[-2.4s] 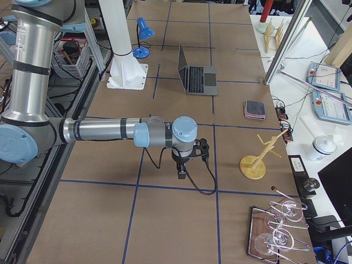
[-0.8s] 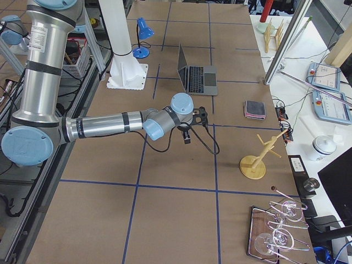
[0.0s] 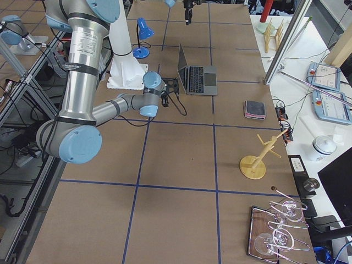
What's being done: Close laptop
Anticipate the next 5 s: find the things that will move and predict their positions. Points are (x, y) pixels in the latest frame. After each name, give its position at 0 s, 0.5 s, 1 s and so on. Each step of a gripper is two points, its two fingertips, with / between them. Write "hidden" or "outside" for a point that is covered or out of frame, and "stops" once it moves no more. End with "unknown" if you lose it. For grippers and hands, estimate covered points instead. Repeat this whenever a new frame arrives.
robot's left gripper: (189, 26)/(187, 27) (184, 37)/(182, 38) (179, 48)/(175, 49) (175, 54)/(173, 54) (174, 55)/(174, 55) (175, 55)/(175, 55) (177, 54)/(177, 54) (182, 51)/(182, 51) (187, 50)/(187, 50) (190, 49)/(190, 49) (194, 52)/(194, 52)
robot's right gripper: (166, 89)/(167, 103) (160, 77)/(161, 89) (164, 71)/(165, 80) (167, 72)/(167, 75) (169, 71)/(169, 71) (172, 71)/(172, 71) (176, 71)/(176, 71) (181, 71)/(181, 71) (185, 71)/(185, 71) (189, 72)/(189, 73) (196, 75)/(196, 75)

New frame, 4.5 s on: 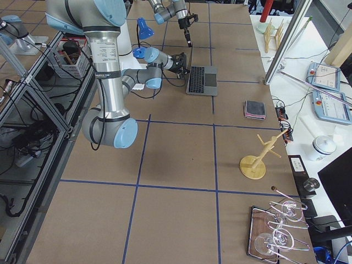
robot's left gripper: (190, 49)/(190, 49) (194, 51)/(194, 51) (199, 57)/(199, 58) (203, 66)/(203, 66) (203, 65)/(203, 67) (202, 56)/(204, 59) (197, 41)/(198, 46) (195, 18)/(192, 25) outside/(193, 4) outside outside
robot's right gripper: (189, 72)/(189, 72) (196, 75)/(196, 75) (202, 80)/(202, 80) (203, 92)/(203, 92) (201, 91)/(200, 95) (201, 82)/(199, 93) (197, 84)/(196, 93) (195, 99)/(197, 110) (189, 134)/(195, 149) (175, 162)/(179, 180) (174, 164)/(177, 182)

